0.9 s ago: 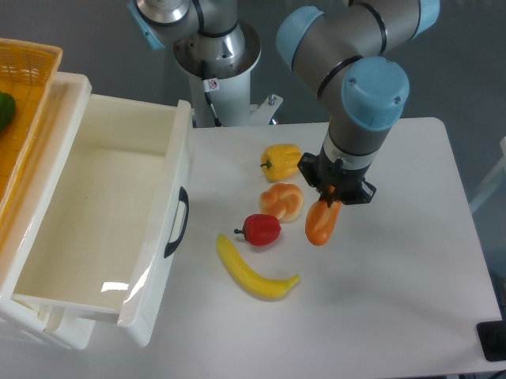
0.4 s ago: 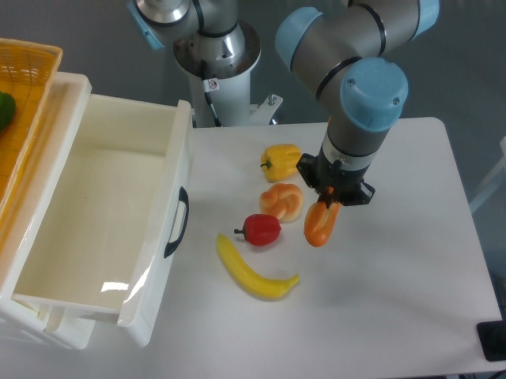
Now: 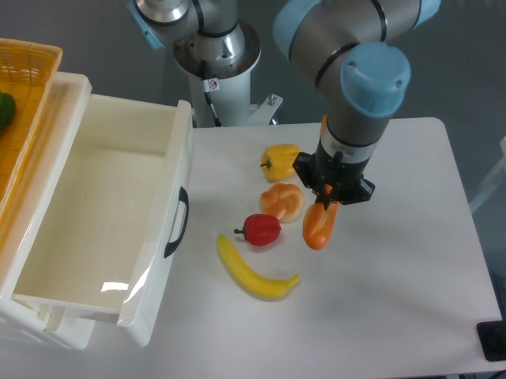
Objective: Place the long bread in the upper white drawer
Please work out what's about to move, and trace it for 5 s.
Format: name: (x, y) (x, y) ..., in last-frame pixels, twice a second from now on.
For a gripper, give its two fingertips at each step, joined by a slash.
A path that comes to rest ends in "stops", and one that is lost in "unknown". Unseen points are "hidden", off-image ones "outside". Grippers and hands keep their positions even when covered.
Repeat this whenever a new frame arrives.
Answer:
long orange bread: (327, 184) (279, 182) (215, 153) (166, 156) (133, 183) (120, 198) (131, 225) (141, 239) stops
gripper: (327, 205)/(327, 205) (269, 198)/(269, 198) (208, 165)/(208, 165) (161, 172)/(161, 172) (133, 196)/(133, 196) (112, 211)/(112, 211) (137, 219)/(98, 204) (137, 215)/(90, 197) (219, 204)/(164, 194) (341, 193)/(287, 186) (377, 204)/(328, 193)

